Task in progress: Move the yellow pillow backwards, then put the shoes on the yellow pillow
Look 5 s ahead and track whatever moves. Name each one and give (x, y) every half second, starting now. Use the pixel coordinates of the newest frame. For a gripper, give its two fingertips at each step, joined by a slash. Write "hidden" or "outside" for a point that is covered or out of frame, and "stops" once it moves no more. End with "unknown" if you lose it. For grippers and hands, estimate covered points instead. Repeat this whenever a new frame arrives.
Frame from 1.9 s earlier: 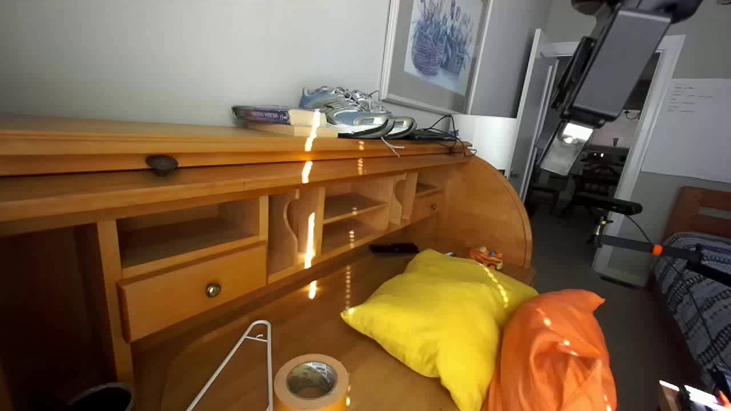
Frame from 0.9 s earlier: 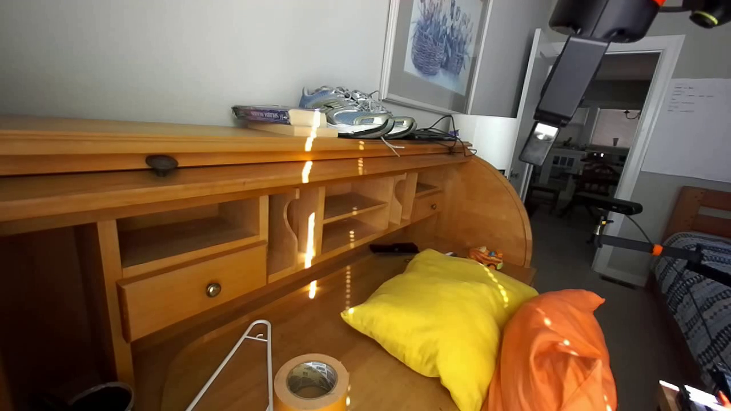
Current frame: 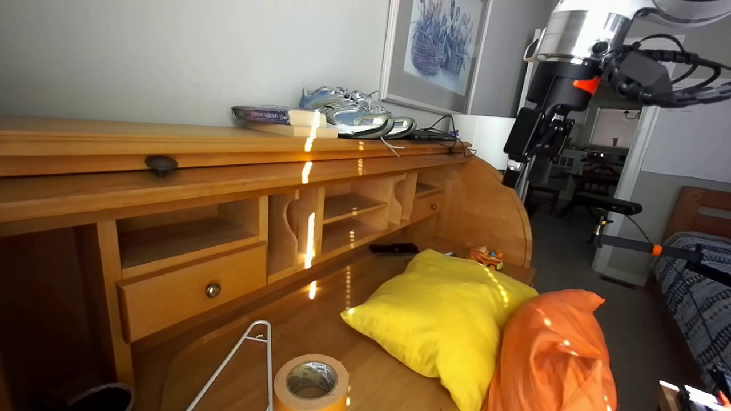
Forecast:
gripper: (533, 183)/(510, 188) (535, 211)/(522, 218) (537, 219)/(527, 228) (537, 227)/(528, 237) (533, 249)/(532, 262) (516, 256)/(518, 272) (499, 257)/(498, 275) (494, 270)/(490, 289) (490, 279)/(481, 296) (480, 294)/(476, 302) (465, 293)/(465, 293)

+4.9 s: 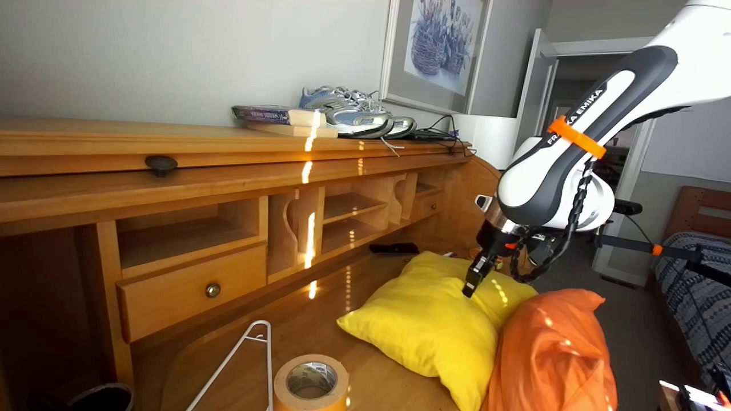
yellow pillow: (439, 319) (434, 319) (429, 317) (418, 310) (405, 302) (402, 302) (401, 304) (404, 295) (412, 291) (413, 298) (407, 311)
gripper: (467, 294)/(467, 294) (452, 281)/(452, 282) (438, 269)/(437, 269) (414, 249)/(414, 249) (398, 235)/(397, 235) (398, 236)/(397, 236) (398, 240)/(397, 240) (405, 229)/(404, 229) (421, 222)/(420, 222) (413, 230)/(412, 230) (410, 230)/(405, 229)

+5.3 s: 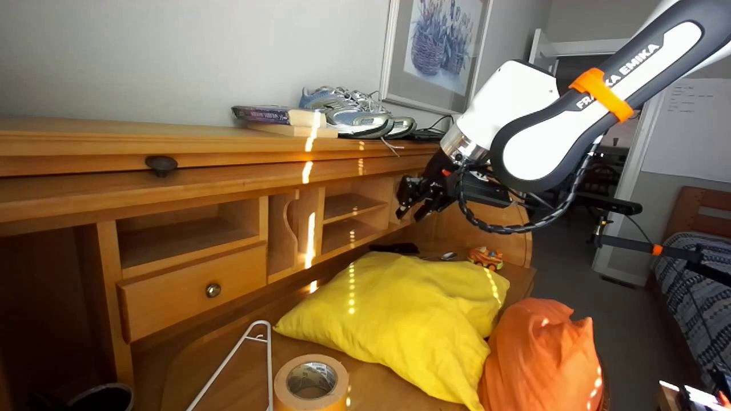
gripper: (415, 220)/(399, 217) (424, 194)/(394, 190) (432, 174)/(402, 171) (443, 140)/(414, 139) (451, 116)/(423, 118) (442, 101)/(418, 104) (425, 106)/(403, 109) (395, 112)/(385, 113) (385, 114)/(385, 114) (397, 126)/(397, 126) (403, 141)/(403, 141)

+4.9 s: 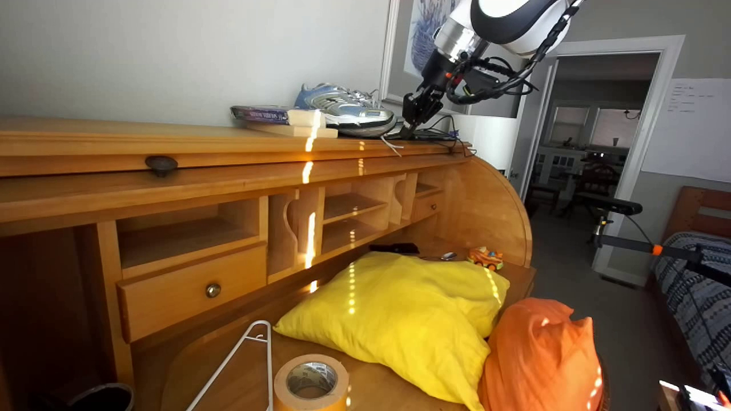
blue and white sneaker: (344, 113) (344, 113) (344, 113) (344, 113) (344, 113) (343, 112) (341, 105) (370, 136) (430, 256) (461, 321) (461, 321)
gripper: (404, 137)/(404, 137) (393, 131)/(393, 131) (389, 97)/(389, 97) (383, 92)/(383, 92) (380, 93)/(380, 93) (384, 106)/(384, 106) (393, 122)/(393, 122) (401, 140)/(401, 140) (405, 152)/(405, 152) (401, 138)/(400, 138) (401, 106)/(401, 106)

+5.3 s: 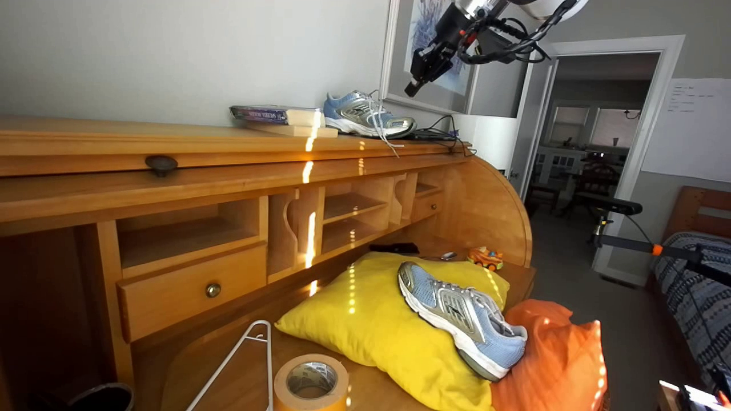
gripper: (409, 94)/(409, 94) (417, 98)/(417, 98) (409, 111)/(409, 111) (410, 116)/(410, 116) (418, 124)/(418, 124) (423, 144)/(423, 144) (416, 118)/(416, 118) (415, 102)/(414, 102) (404, 106)/(403, 106) (404, 117)/(404, 117) (408, 125)/(407, 125)

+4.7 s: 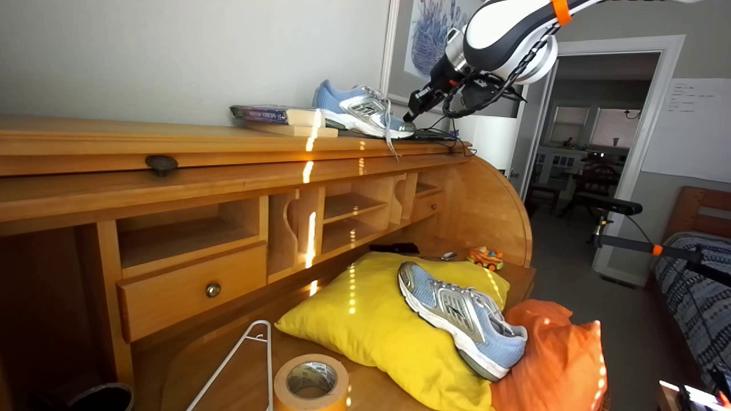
blue and white sneaker: (360, 112) (364, 105) (371, 104) (413, 148) (437, 177) (436, 182) (427, 201) (403, 224) (393, 232) stops
gripper: (407, 121)/(407, 121) (408, 128)/(408, 128) (410, 133)/(410, 133) (411, 133)/(411, 134) (414, 139)/(414, 139) (413, 143)/(413, 143) (412, 158)/(412, 158) (410, 171)/(410, 171) (404, 163)/(403, 163) (408, 160)/(406, 161) (427, 165)/(416, 171)

